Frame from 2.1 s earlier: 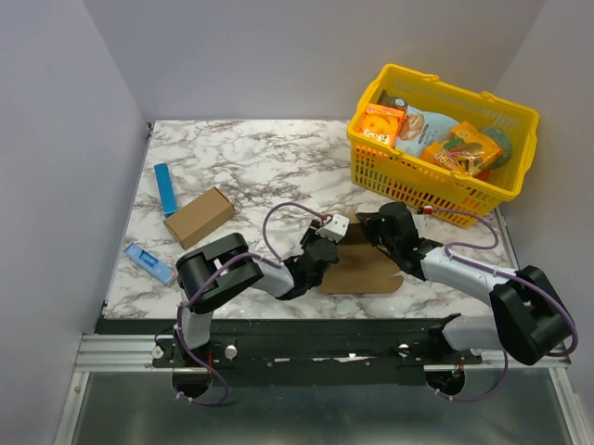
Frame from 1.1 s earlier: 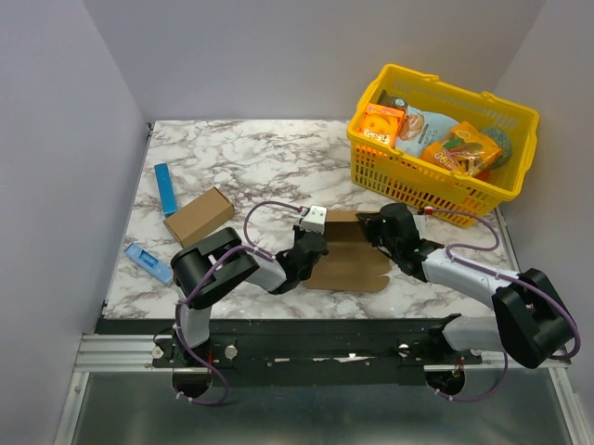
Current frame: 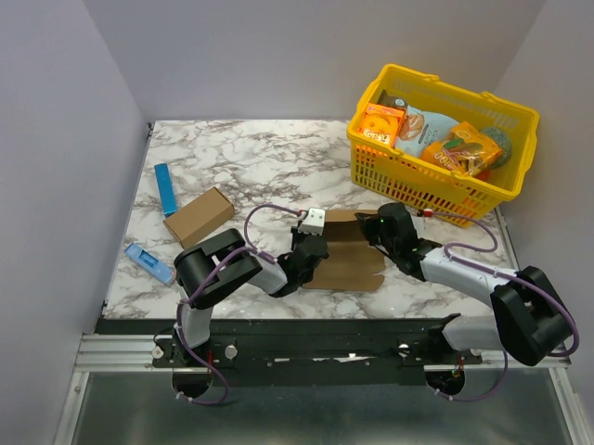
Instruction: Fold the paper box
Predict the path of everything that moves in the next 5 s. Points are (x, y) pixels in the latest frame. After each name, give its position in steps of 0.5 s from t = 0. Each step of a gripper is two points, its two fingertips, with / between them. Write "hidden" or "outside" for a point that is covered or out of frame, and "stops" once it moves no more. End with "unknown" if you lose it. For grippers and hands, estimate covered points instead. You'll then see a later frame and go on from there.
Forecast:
unfolded brown cardboard box: (343, 251) (345, 250) (345, 250) (345, 251) (347, 253) (348, 255) (348, 256) (350, 255) (350, 257) (346, 263) (344, 265)
robot's left gripper: (306, 226)/(307, 226) (286, 226)/(312, 231) (292, 208)/(317, 212) (304, 212)/(323, 210) (314, 215)/(321, 213) (317, 218)/(321, 217) (317, 217)/(321, 218) (305, 219)/(320, 220) (308, 221)/(323, 222) (319, 220)/(323, 221) (321, 220)/(324, 222)
robot's right gripper: (360, 215)/(360, 215) (362, 215)/(362, 215) (364, 215)/(364, 215) (364, 216)/(364, 216) (365, 216)/(365, 216) (362, 216)/(367, 228) (354, 227)/(363, 238) (351, 221)/(371, 213) (341, 220)/(360, 204) (340, 216)/(358, 198) (336, 226)/(353, 208)

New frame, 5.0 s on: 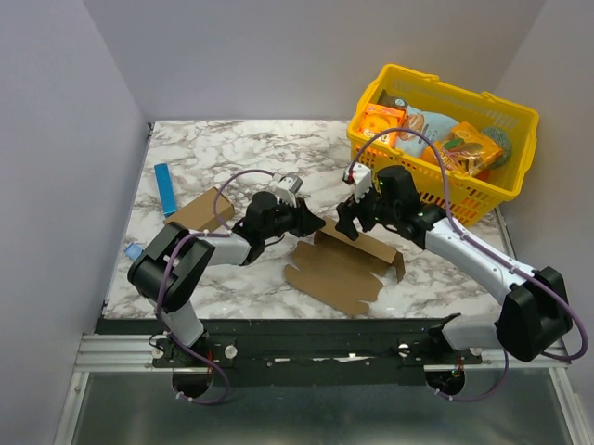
robot's left gripper: (321, 220)/(324, 222) (322, 220)/(325, 221) (323, 219)/(325, 220) (314, 214)/(331, 221) (277, 212)/(299, 220) (300, 227)/(321, 242) (306, 217)/(325, 228) (315, 216)/(329, 224) (325, 221)/(327, 222) (323, 217)/(323, 217) (314, 223)/(314, 223)
robot's right gripper: (336, 226)/(353, 208) (335, 235)/(352, 216) (336, 241)/(352, 223) (340, 240)/(350, 228) (341, 239)/(350, 228) (341, 239)/(350, 228) (340, 239)/(350, 228) (340, 238)/(349, 228) (340, 238)/(348, 228) (338, 233)/(346, 223) (336, 241)/(352, 225)

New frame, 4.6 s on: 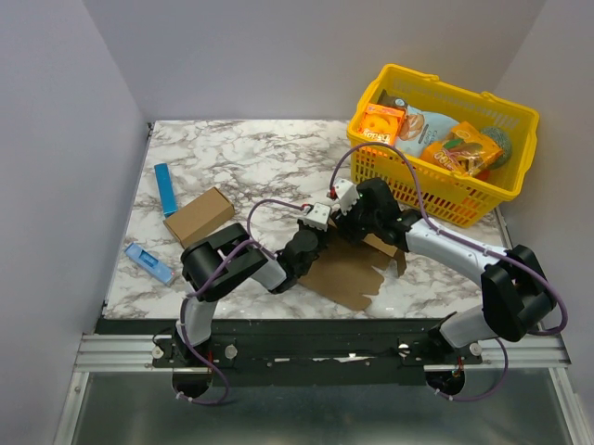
robot's left gripper: (323, 217)/(323, 217) (312, 225)/(312, 225) (302, 228)/(302, 228) (300, 230)/(300, 230) stops
robot's right gripper: (338, 233)/(346, 223) (338, 238)/(357, 222) (349, 222)/(374, 221) (359, 235)/(380, 239) (359, 239)/(379, 243) (359, 229)/(384, 232) stops

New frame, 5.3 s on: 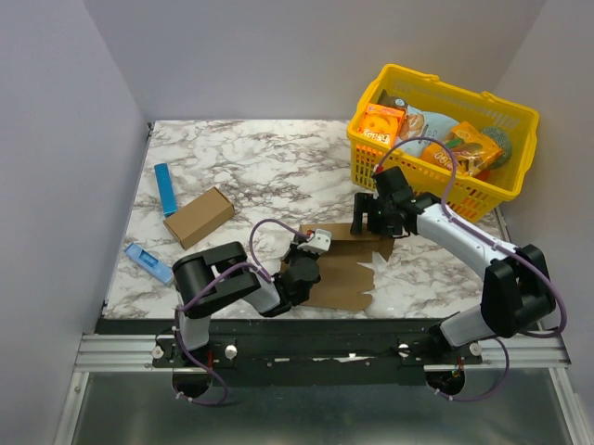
unfolded brown cardboard box: (338, 265) (339, 267) (343, 273) (332, 277) (320, 281) (313, 283) (313, 281) (317, 281) (322, 278) stops
robot's left gripper: (299, 234)/(299, 234) (300, 235)/(300, 235) (306, 241)/(306, 241) (292, 248)/(292, 248) (288, 252)/(288, 252) (287, 253)/(287, 253) (285, 252)/(285, 252) (287, 254)/(287, 254) stops
robot's right gripper: (351, 231)/(376, 233) (356, 229)/(380, 233) (364, 220)/(385, 223) (349, 247)/(364, 231) (342, 271)/(353, 254) (356, 269)/(361, 262) (356, 266)/(356, 266) (359, 255)/(359, 255) (359, 255)/(359, 255) (356, 256)/(356, 256) (345, 252)/(349, 251)

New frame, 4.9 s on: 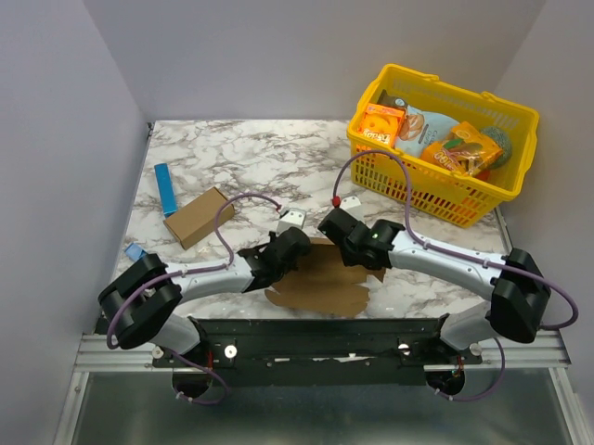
unfolded brown cardboard box: (324, 276) (320, 272) (318, 270) (317, 270) (317, 269) (319, 268) (316, 262) (311, 261) (306, 264) (303, 266) (300, 269)
robot's left gripper: (291, 252)/(291, 252) (289, 240)/(289, 240) (286, 238)/(286, 238) (284, 239)/(284, 239) (283, 240)/(283, 240) (286, 240)/(286, 240) (279, 232)/(279, 232) (272, 233)/(272, 233) stops
robot's right gripper: (351, 254)/(351, 254) (331, 254)/(353, 250) (341, 267)/(364, 266) (341, 259)/(360, 260) (346, 257)/(355, 258) (341, 261)/(346, 261) (335, 247)/(360, 243) (367, 218)/(383, 221) (353, 239)/(365, 242) (337, 247)/(349, 248) (333, 252)/(347, 250)

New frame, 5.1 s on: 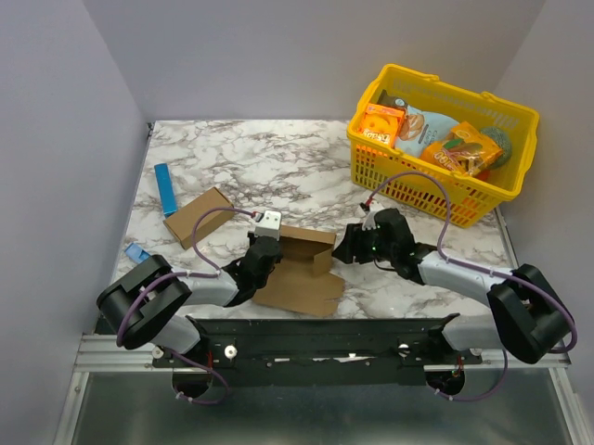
unfolded brown cardboard box: (300, 270) (304, 267) (307, 266) (311, 262) (316, 259) (323, 255) (326, 254) (330, 254) (331, 252) (329, 248) (325, 254)
robot's left gripper: (272, 236)/(272, 236) (275, 236)/(275, 236) (277, 236)/(277, 236) (278, 235)/(278, 235) (281, 237)/(281, 237) (283, 239)/(283, 239) (287, 238)/(287, 238) (289, 239)/(289, 239) (295, 229)/(295, 229) (294, 221)/(294, 221) (290, 223)/(296, 225)
robot's right gripper: (332, 254)/(345, 251) (325, 262)/(335, 256) (327, 253)/(342, 246) (332, 242)/(344, 238) (337, 233)/(345, 232) (343, 225)/(348, 225) (349, 224)/(353, 225) (352, 225)/(356, 226) (359, 229)/(367, 230) (345, 235)/(366, 232) (330, 237)/(354, 228)

